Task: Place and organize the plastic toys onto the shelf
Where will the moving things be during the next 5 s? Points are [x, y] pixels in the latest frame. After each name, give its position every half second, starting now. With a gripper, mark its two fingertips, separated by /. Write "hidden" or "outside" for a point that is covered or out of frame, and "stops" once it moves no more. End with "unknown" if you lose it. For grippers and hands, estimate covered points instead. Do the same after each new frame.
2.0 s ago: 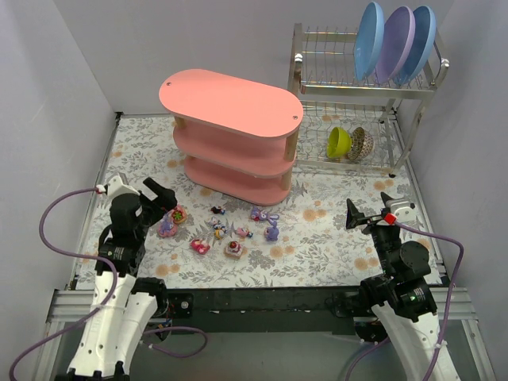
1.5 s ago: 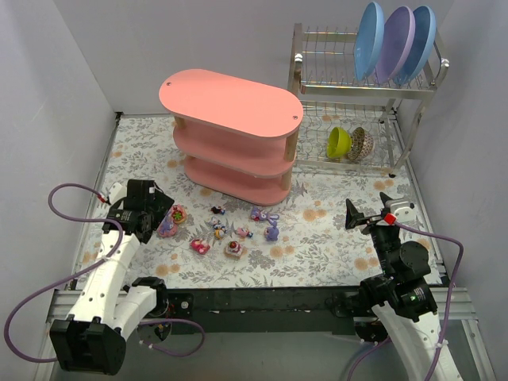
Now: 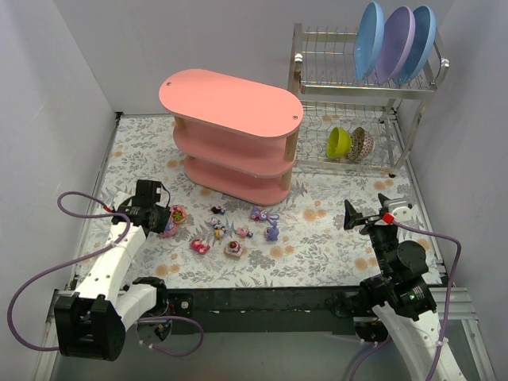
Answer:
purple bunny toy on pink base: [167, 228] [165, 221] [184, 198] [196, 183] [200, 177] [199, 175] [198, 174] [200, 171] stops
robot's left gripper: [164, 222]/[166, 218] [162, 217]/[165, 213] [177, 189]/[182, 188] [194, 179]/[198, 180] [195, 173]/[199, 174] [195, 174]/[199, 176] [192, 170]/[196, 171] [193, 170]/[199, 172] [189, 170]/[202, 172] [176, 180]/[192, 173] [176, 190]/[194, 179]

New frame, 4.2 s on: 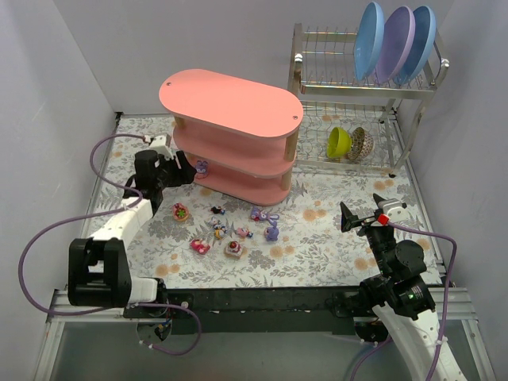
robot's left gripper: [181, 172]/[195, 170] [176, 188]/[194, 177] [177, 189]/[194, 177] [176, 185]/[193, 173] [175, 182]/[193, 169] [170, 185]/[190, 171] [219, 212]/[244, 208] [259, 230]/[277, 235] [267, 231]/[279, 236] [273, 228]/[279, 231] [270, 229]/[277, 232]

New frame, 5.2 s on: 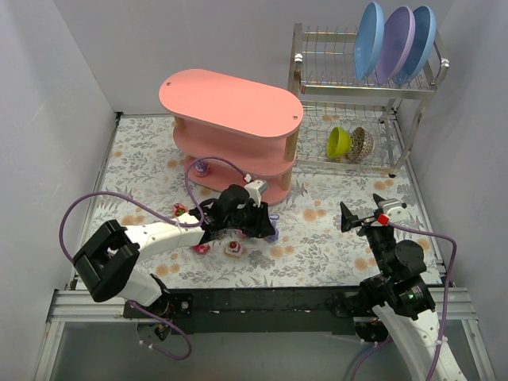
round purple bunny toy: [271, 233] [265, 231] [237, 212] [222, 198] [217, 188] [218, 181] [219, 178] stops
robot's left gripper: [271, 231]/[276, 233] [270, 232]/[272, 232] [250, 206]/[251, 206] [211, 186]/[212, 186] [215, 182]/[216, 181] [217, 177]/[218, 176] [218, 174]/[219, 174] stops

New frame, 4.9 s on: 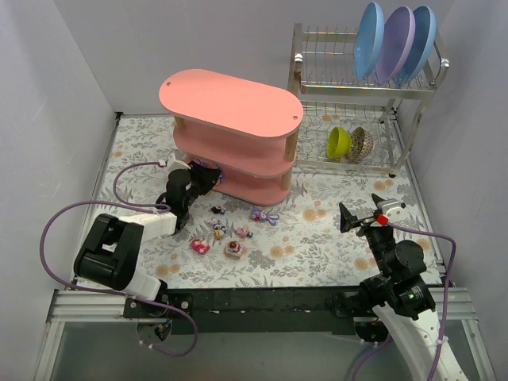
robot's left gripper: [216, 173]/[219, 170] [213, 181]/[223, 171] [245, 217]/[265, 216] [272, 225]/[290, 236] [272, 225]/[281, 234] [272, 219]/[278, 227] [273, 224]/[275, 227] [273, 225]/[274, 226] [268, 216]/[271, 217] [270, 226]/[277, 233] [268, 223]/[275, 230]

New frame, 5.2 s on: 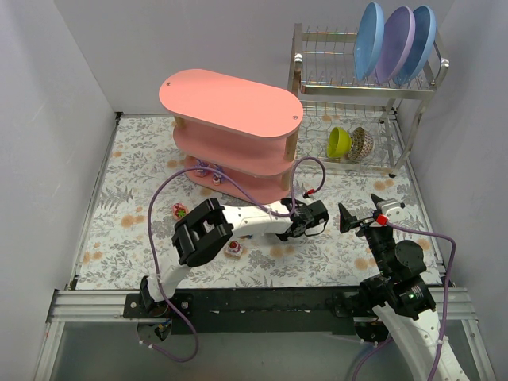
long-eared purple bunny toy: hidden hidden hidden hidden hidden [227, 194] [232, 185] stops
robot's left gripper: [268, 223]/[273, 229] [268, 224]/[270, 227] [269, 222]/[270, 225] [260, 211]/[262, 212] [234, 190]/[237, 190] [226, 186]/[228, 185] [230, 179]/[232, 178] [232, 180]/[234, 179] [233, 182]/[235, 181] [234, 181]/[237, 180] [232, 182]/[239, 178]

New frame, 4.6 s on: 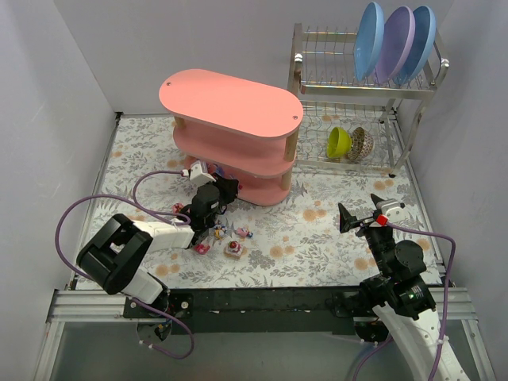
robot's left gripper: [234, 181]/[237, 179] [231, 182]/[239, 178] [217, 190]/[234, 180] [221, 220]/[243, 216] [226, 242]/[250, 241] [230, 256]/[255, 254] [253, 253]/[277, 253] [241, 244]/[265, 247] [231, 242]/[252, 251] [233, 241]/[251, 249] [239, 246]/[253, 254]

